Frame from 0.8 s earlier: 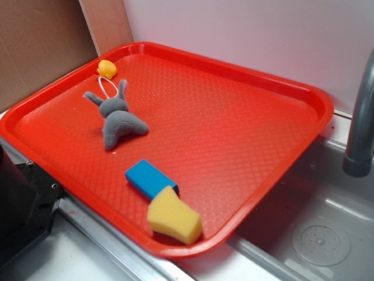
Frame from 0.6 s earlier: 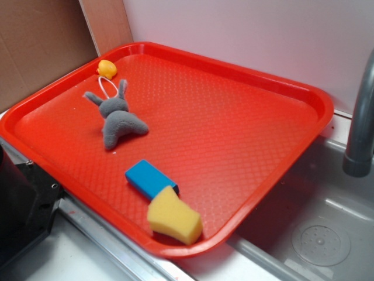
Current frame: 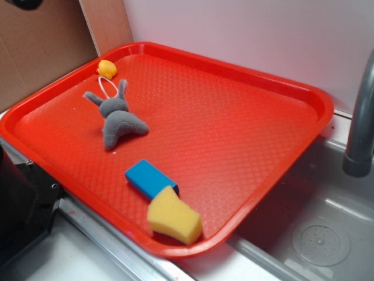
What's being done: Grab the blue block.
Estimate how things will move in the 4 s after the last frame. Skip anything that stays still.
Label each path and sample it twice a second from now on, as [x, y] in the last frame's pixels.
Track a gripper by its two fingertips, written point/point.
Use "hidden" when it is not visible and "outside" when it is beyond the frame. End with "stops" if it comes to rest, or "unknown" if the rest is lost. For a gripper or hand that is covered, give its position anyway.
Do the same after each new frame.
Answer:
blue block: [152, 181] [152, 181] [152, 181] [152, 181] [152, 181] [152, 181] [158, 180] [148, 146] [133, 85]
robot's right gripper: outside/[37, 7] [87, 25]/[79, 46] [120, 57]/[84, 91] [141, 104]/[93, 136] [163, 153]/[115, 182] [173, 177]/[126, 204] [173, 178]/[141, 199] [157, 152]/[134, 177] [126, 86]/[122, 110]

